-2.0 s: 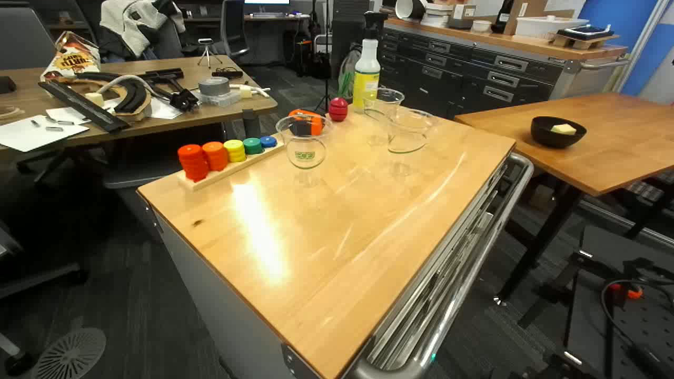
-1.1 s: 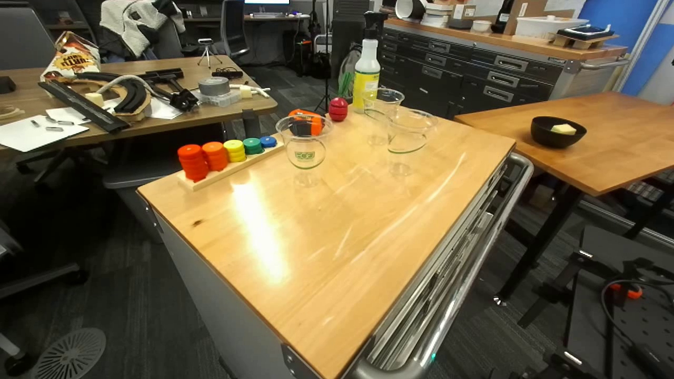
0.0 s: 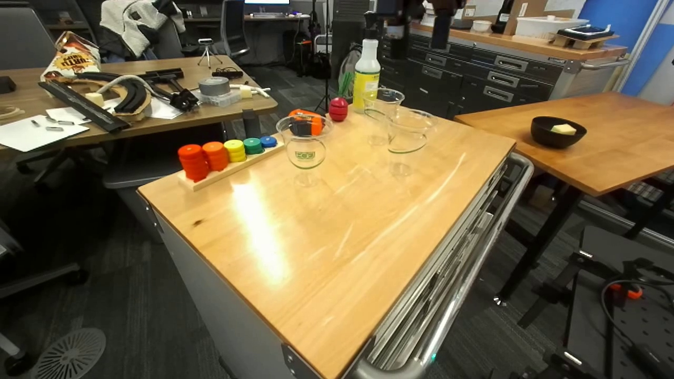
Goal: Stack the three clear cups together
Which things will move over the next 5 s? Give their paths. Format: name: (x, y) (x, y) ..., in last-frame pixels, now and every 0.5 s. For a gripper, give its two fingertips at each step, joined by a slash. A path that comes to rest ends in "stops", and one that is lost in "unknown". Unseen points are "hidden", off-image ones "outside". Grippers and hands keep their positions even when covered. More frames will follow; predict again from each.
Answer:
clear plastic cup: (305, 149) (305, 149) (305, 149) (305, 149) (305, 149) (305, 145) (319, 120) (355, 37) (380, 20) (386, 45) (384, 66)
gripper: (437, 50)/(400, 62) (375, 81)/(336, 93) (356, 101)/(317, 113) (350, 121)/(312, 132) (340, 139)/(322, 145) (323, 135)/(321, 136) (338, 113)/(336, 114) (381, 22)/(378, 21) (404, 7)/(402, 7) (411, 37)/(408, 36) (411, 52)/(409, 52)

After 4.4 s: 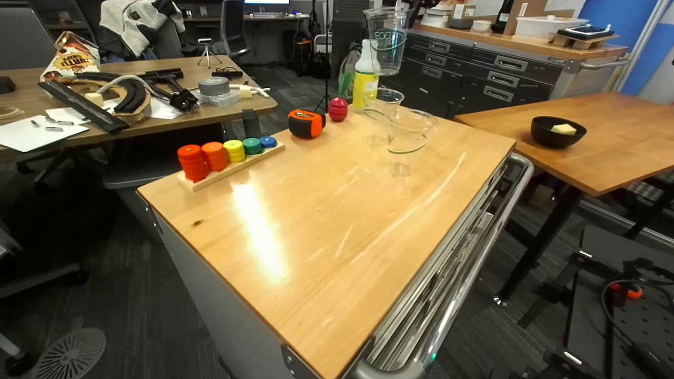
clear plastic cup: (386, 41) (385, 62) (383, 83) (382, 103) (392, 111) (390, 113) (390, 113) (390, 113) (390, 113) (389, 113) (384, 110)
gripper: (410, 31)/(407, 30) (411, 50)/(409, 50) (410, 64)/(407, 64) (408, 76)/(395, 74) (416, 61)/(381, 56) (429, 52)/(390, 48) (446, 68)/(408, 69) (450, 88)/(411, 90) (441, 96)/(403, 98) (421, 110)/(399, 110) (403, 109)/(400, 109)

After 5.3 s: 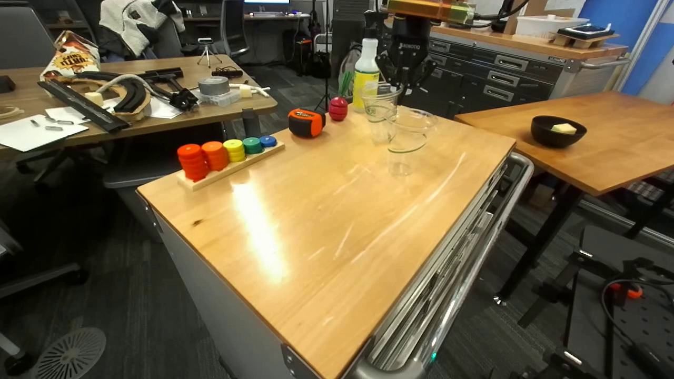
clear plastic cup: (380, 107) (401, 63) (421, 18) (432, 26) (431, 62) (421, 80) (418, 102) (416, 118) (418, 125) (419, 132) (420, 136)
clear plastic cup: (380, 112) (401, 66) (421, 21) (431, 29) (430, 66) (420, 84) (417, 106) (415, 122) (417, 129) (418, 135) (419, 139)
gripper: (400, 108)/(397, 107) (402, 50)/(399, 49) outside (473, 13)/(469, 12) (456, 59)/(454, 58) (444, 74)/(441, 74) (440, 94)/(437, 93) (438, 120)/(435, 120) (444, 116)/(418, 111) (453, 96)/(414, 87) (493, 49)/(457, 54)

